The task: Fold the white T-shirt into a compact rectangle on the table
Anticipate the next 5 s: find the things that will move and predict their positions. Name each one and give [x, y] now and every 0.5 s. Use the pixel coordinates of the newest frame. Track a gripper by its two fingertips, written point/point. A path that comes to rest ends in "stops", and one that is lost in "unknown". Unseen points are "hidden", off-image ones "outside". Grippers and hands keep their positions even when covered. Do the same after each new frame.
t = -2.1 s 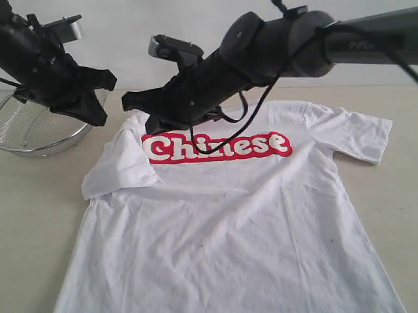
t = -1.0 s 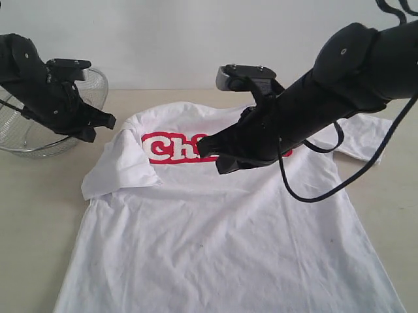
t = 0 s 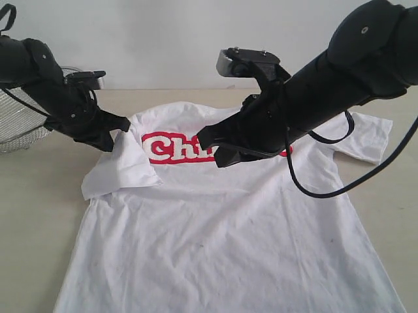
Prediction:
robot's left gripper: [109, 148]/[111, 148] [113, 155]/[116, 155] [104, 149]/[106, 149] [99, 143]/[101, 143] [91, 120]/[93, 120] [86, 139]/[88, 139] [96, 175]/[98, 175] [70, 165]/[73, 165] [77, 152]/[79, 152] [91, 165]/[93, 165] [61, 160]/[64, 160]
robot's right gripper: [215, 161]/[215, 161] [225, 187]/[225, 187] [239, 227]/[240, 227] [256, 258]/[257, 258] [261, 263]/[262, 262] stops

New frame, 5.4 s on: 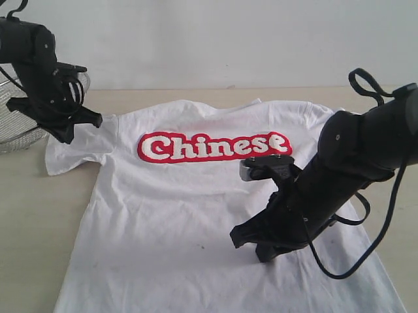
white T-shirt: [223, 209] [223, 209] [223, 209] [223, 210] [222, 212] [220, 216] [218, 221] [218, 221] [219, 218] [219, 216] [224, 213]
robot's left gripper: [67, 141]/[70, 141] [84, 149]/[86, 149] [130, 204]/[132, 204] [127, 215]/[129, 215] [118, 242]/[120, 242] [111, 274]/[114, 275] [124, 174]/[126, 175] [129, 130]/[131, 130] [133, 137]/[135, 137] [132, 127]/[134, 127] [130, 123]/[132, 124]
robot's right gripper: [261, 257]/[261, 257] [263, 228]/[264, 228] [294, 205]/[295, 205] [296, 227]/[297, 227] [310, 253]/[311, 253] [318, 279]/[319, 279] [277, 179]/[278, 179] [238, 132]/[239, 132] [246, 142]/[246, 142] [269, 131]/[270, 131] [292, 127]/[292, 127]

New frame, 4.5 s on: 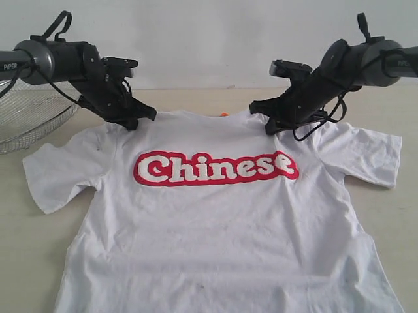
robot's left gripper: [132, 127]/[134, 127] [130, 123]/[132, 124] [118, 123]/[120, 123] [128, 90]/[130, 90] [148, 89]/[150, 89] [138, 117]/[140, 117] [133, 133]/[135, 133] [133, 131]/[135, 130] stops
robot's right gripper: [269, 131]/[270, 131] [292, 127]/[292, 127] [286, 114]/[287, 114] [298, 96]/[298, 96] [386, 115]/[398, 124] [379, 139]/[403, 157] [380, 145]/[404, 162] [372, 151]/[397, 169] [385, 158]/[386, 158] [358, 135]/[358, 135] [276, 139]/[276, 139]

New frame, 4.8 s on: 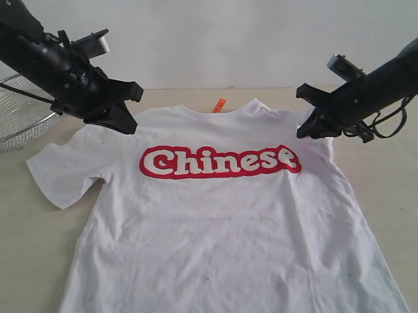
robot's right gripper: [299, 136]/[300, 136] [267, 142]/[296, 153] [271, 160]/[289, 166] [260, 144]/[292, 157] [270, 132]/[280, 137] [298, 147]/[298, 147] [268, 154]/[268, 154] [289, 149]/[289, 149] [295, 171]/[296, 172] [312, 167]/[312, 167] [333, 164]/[334, 164]

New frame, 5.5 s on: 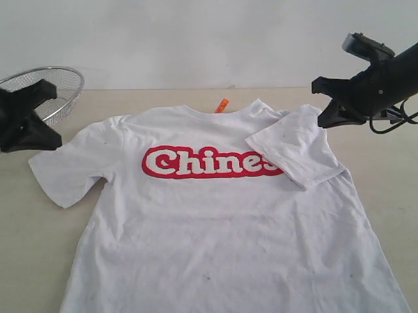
robot's left gripper: [59, 144]/[61, 143] [27, 187]/[46, 167] [33, 179]/[53, 158] [46, 175]/[60, 157] [67, 169]/[72, 163] [75, 153]/[77, 151] [104, 128]/[105, 126] [69, 135]/[71, 133] [48, 155]/[72, 147] [61, 171]/[83, 166] [85, 136]/[87, 135]
robot's right gripper: [320, 122]/[320, 123] [315, 94]/[316, 94] [315, 107]/[316, 108] [317, 108]/[317, 108] [317, 108]/[317, 108] [316, 109]/[317, 109] [316, 109]/[316, 110] stops

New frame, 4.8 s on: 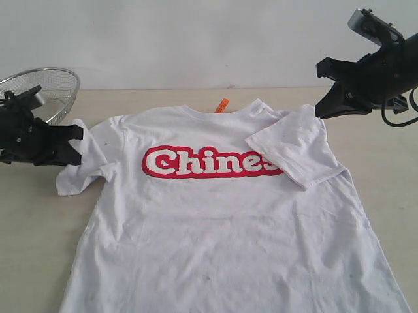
white T-shirt: [221, 214] [226, 215] [228, 216] stops
robot's left gripper: [78, 162]/[80, 161] [122, 123]/[124, 122] [150, 136]/[152, 135] [145, 143]/[168, 134] [156, 144]/[173, 133] [176, 150]/[190, 140] [127, 115]/[130, 114] [131, 139]/[133, 139] [145, 141]/[147, 141] [151, 155]/[153, 154] [176, 147]/[177, 147]

